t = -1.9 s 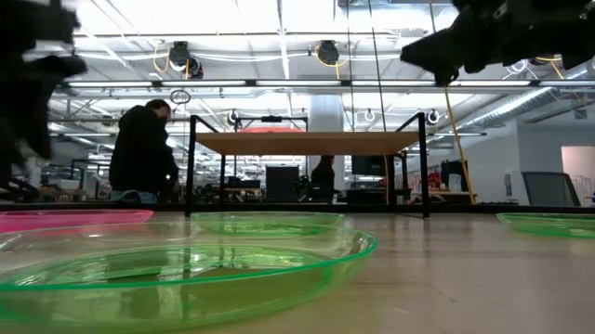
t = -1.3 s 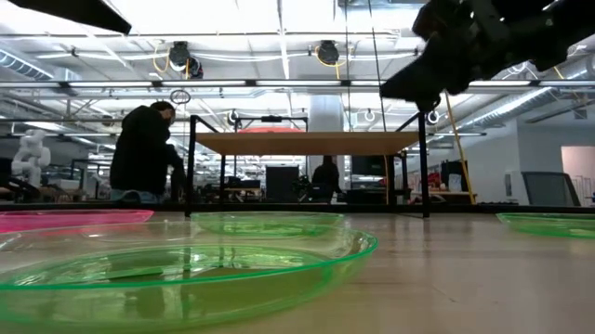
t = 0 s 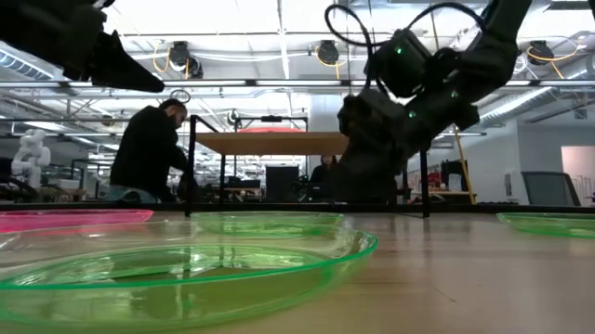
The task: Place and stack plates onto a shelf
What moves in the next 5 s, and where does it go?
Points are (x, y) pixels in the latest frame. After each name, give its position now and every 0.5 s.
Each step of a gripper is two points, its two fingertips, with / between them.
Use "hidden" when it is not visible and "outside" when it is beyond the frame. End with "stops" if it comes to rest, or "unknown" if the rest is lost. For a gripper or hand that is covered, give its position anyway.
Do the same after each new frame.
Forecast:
translucent green plate: (267, 224) (274, 219) (281, 215) (297, 209) (281, 100) (289, 95) (296, 83) (293, 90) (285, 110) (276, 130) (276, 130)
robot's left gripper: (162, 89)/(165, 88) (165, 92)/(169, 92) (165, 92)/(169, 92) (165, 91)/(169, 92) (166, 91)/(169, 91) (166, 91)/(169, 91) (169, 93)/(173, 94) (171, 94)/(175, 95) (171, 95)/(175, 95) (171, 95)/(175, 95) (181, 88)/(182, 87)
robot's right gripper: (333, 189)/(337, 201) (321, 211)/(325, 223) (321, 220)/(321, 221) (313, 188)/(313, 188) (308, 101)/(308, 101) (318, 95)/(318, 95) (326, 82)/(326, 82) (308, 92)/(308, 92) (304, 125)/(304, 125) (300, 119)/(305, 124) (331, 43)/(334, 52)

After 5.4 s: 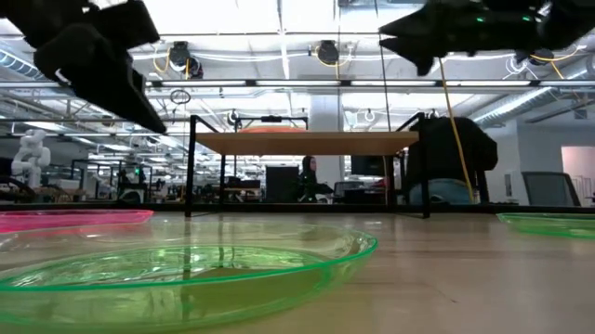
translucent pink plate: (69, 221) (69, 221) (69, 221) (70, 218) (124, 169) (190, 108) (247, 80) (278, 97) (276, 112) (276, 129) (277, 129)
robot's left gripper: (166, 133)/(160, 131) (112, 191)/(84, 192) (69, 216)/(30, 233) (40, 233)/(23, 240) (56, 203)/(56, 203) (160, 86)/(160, 87) (234, 76)/(234, 76) (272, 90)/(272, 90) (269, 100)/(269, 100) (272, 125)/(270, 128) (274, 122)/(271, 125)
robot's right gripper: (385, 30)/(382, 42) (424, 32)/(416, 46) (429, 30)/(419, 45) (430, 29)/(420, 44) (430, 28)/(420, 44) (430, 28)/(420, 44) (430, 28)/(420, 44) (430, 28)/(420, 44) (429, 28)/(419, 44) (427, 33)/(418, 49) (427, 35)/(418, 51)

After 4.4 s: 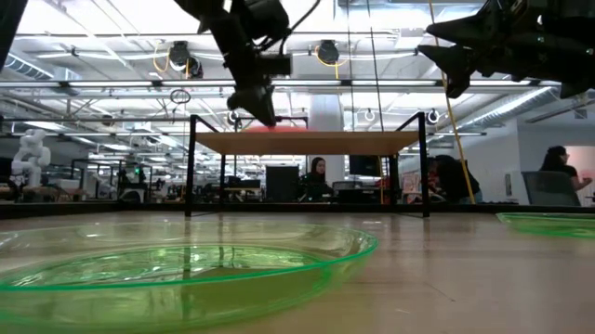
robot's left gripper: (274, 125)/(273, 127) (274, 124)/(272, 126) (272, 102)/(270, 104) (276, 114)/(275, 117) (277, 122)/(276, 124) (272, 123)/(271, 126) (260, 72)/(260, 74) (221, 29)/(219, 26) outside (168, 7)/(164, 1) (156, 16)/(152, 10)
robot's right gripper: (428, 31)/(418, 47) (427, 35)/(418, 51) (427, 35)/(418, 51) (427, 32)/(418, 48) (427, 31)/(418, 48) (427, 32)/(418, 48) (427, 33)/(418, 50) (427, 33)/(418, 50) (424, 35)/(416, 53) (412, 26)/(407, 43) (428, 32)/(420, 54)

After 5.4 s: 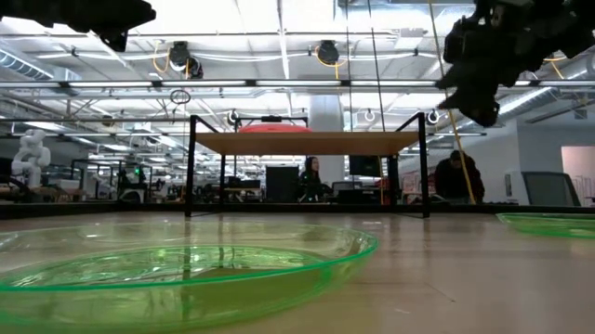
translucent green plate: (569, 225) (569, 225) (569, 225) (569, 225) (569, 225) (569, 225) (569, 225) (555, 224) (522, 209) (430, 130) (367, 49)
robot's right gripper: (442, 86)/(441, 105) (460, 111)/(460, 124) (518, 143)/(519, 151) (539, 160)/(542, 168) (561, 177)/(563, 183) (547, 191)/(550, 196) (572, 219)/(576, 224) (559, 217)/(562, 220) (528, 209)/(528, 209) (449, 143)/(449, 143) (389, 66)/(389, 66)

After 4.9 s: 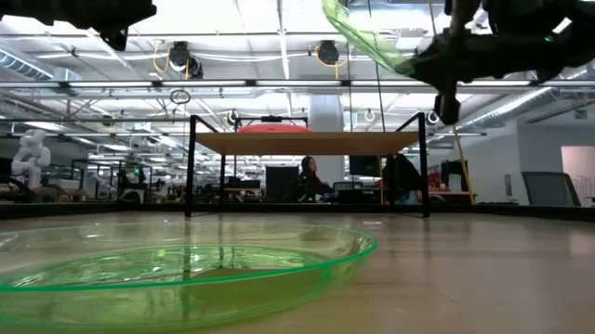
translucent green plate: (370, 39) (357, 89) (350, 124) (356, 130) (361, 128) (366, 129) (368, 129) (363, 131) (360, 132) stops
robot's left gripper: (157, 11)/(152, 5) (158, 12)/(153, 6) (159, 1)/outside (159, 1)/outside (159, 1)/outside (159, 1)/outside (173, 24)/(168, 19) (185, 21)/(181, 15) (185, 20)/(181, 15) (184, 23)/(180, 17) (163, 65)/(158, 59)
robot's right gripper: (395, 71)/(395, 71) (378, 86)/(378, 86) (382, 126)/(382, 126) (383, 126)/(383, 126) (377, 119)/(383, 124) (374, 33)/(375, 42) (370, 62)/(369, 68) (360, 128)/(361, 128) (360, 127)/(362, 127) (354, 85)/(352, 91) (374, 36)/(366, 48)

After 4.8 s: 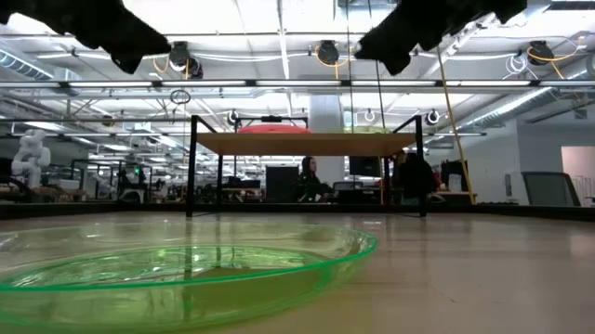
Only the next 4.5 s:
translucent pink plate: hidden hidden hidden hidden hidden hidden hidden hidden (74, 80) (190, 42)
robot's left gripper: (172, 49)/(167, 43) (131, 113)/(120, 100) (78, 135)/(58, 113) outside outside outside outside outside (47, 154)/(47, 153) (196, 80)/(196, 80)
robot's right gripper: (368, 47)/(362, 58) (383, 33)/(373, 45) (392, 28)/(381, 41) (393, 22)/(382, 36) (392, 20)/(382, 34) (392, 20)/(382, 34) (392, 20)/(382, 34) (391, 20)/(381, 34) (390, 16)/(380, 31) outside/(386, 13)

